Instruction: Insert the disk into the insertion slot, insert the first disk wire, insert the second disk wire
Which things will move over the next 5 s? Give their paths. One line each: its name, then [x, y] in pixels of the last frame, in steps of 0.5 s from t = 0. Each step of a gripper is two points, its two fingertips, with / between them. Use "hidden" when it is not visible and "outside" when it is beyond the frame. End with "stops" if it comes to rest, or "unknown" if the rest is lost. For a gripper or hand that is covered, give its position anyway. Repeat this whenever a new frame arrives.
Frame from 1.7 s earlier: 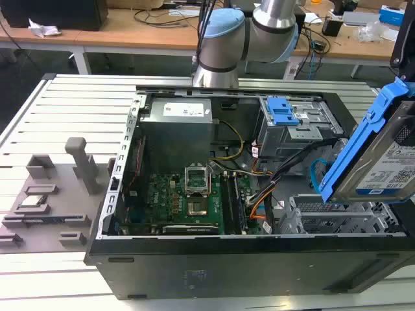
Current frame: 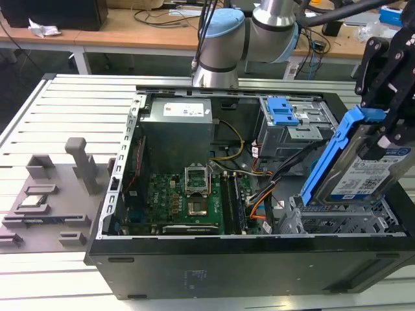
hard disk in blue caddy: [361, 161] [356, 165] [352, 170] [348, 175] [343, 181] [339, 187] [333, 198] [322, 217] [320, 220] stops
black Robotiq gripper: [368, 156]/[365, 146] [364, 162]/[361, 152] [359, 167]/[357, 157] [355, 173]/[352, 163] [349, 179]/[347, 170] [345, 185]/[342, 175] [342, 188]/[337, 178] [342, 188]/[332, 174] [345, 185]/[335, 173] [349, 182]/[340, 172] [353, 179]/[346, 171]

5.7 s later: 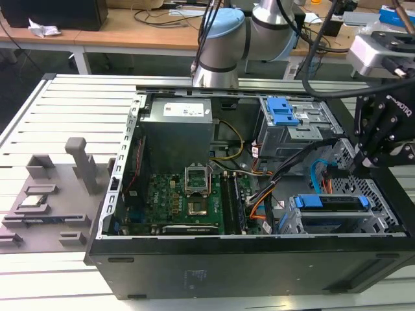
red-orange power cable with black connector: [331, 180] [331, 180] [331, 180] [331, 180] [331, 180] [331, 180] [331, 182] [332, 184] [335, 186] stops
black Robotiq gripper: [359, 175]/[353, 170] [349, 174]/[345, 167] [345, 174]/[341, 166] [348, 176]/[339, 165] [343, 179]/[337, 170] [341, 178]/[338, 172] [343, 182]/[340, 177] [345, 189]/[342, 184] [348, 196]/[344, 191] [348, 198]/[345, 193] [348, 200]/[345, 194]

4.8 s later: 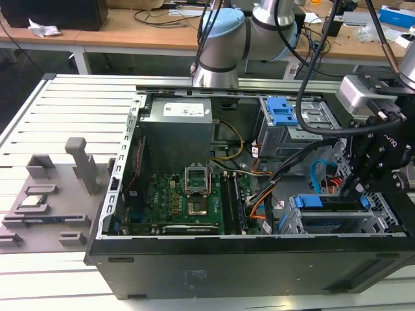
black Robotiq gripper: [348, 200]/[345, 194] [348, 199]/[345, 194] [349, 199]/[346, 194] [349, 200]/[345, 195] [349, 201]/[345, 196] [351, 199]/[347, 192] [354, 197]/[349, 188] [356, 195]/[350, 185] [360, 184]/[355, 177] [364, 177]/[359, 171] [364, 177]/[359, 171]

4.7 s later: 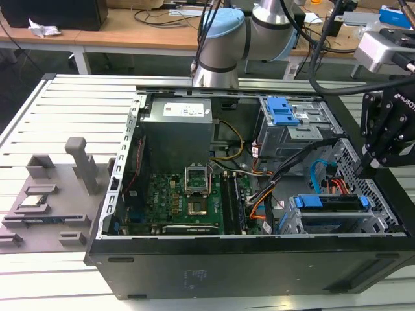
blue SATA data cable: [318, 172] [318, 172] [318, 172] [318, 172] [318, 173] [317, 173] [318, 174] [319, 175] [320, 177] [322, 178] [323, 180]
black Robotiq gripper: [364, 177]/[359, 171] [364, 177]/[359, 171] [362, 178]/[353, 165] [356, 176]/[346, 162] [336, 172]/[329, 161] [327, 174]/[323, 167] [328, 178]/[325, 172] [329, 182]/[326, 177] [331, 187]/[327, 182] [332, 192]/[329, 187] [333, 197]/[330, 192]

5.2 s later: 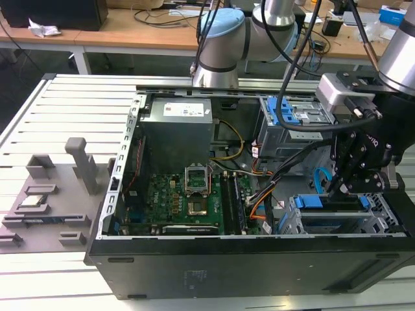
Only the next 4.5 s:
black Robotiq gripper: [334, 199]/[331, 194] [334, 199]/[331, 194] [334, 199]/[331, 194] [334, 199]/[331, 194] [335, 199]/[331, 194] [334, 199]/[331, 194] [335, 200]/[331, 194] [338, 197]/[333, 188] [343, 187]/[338, 178] [350, 173]/[346, 166]

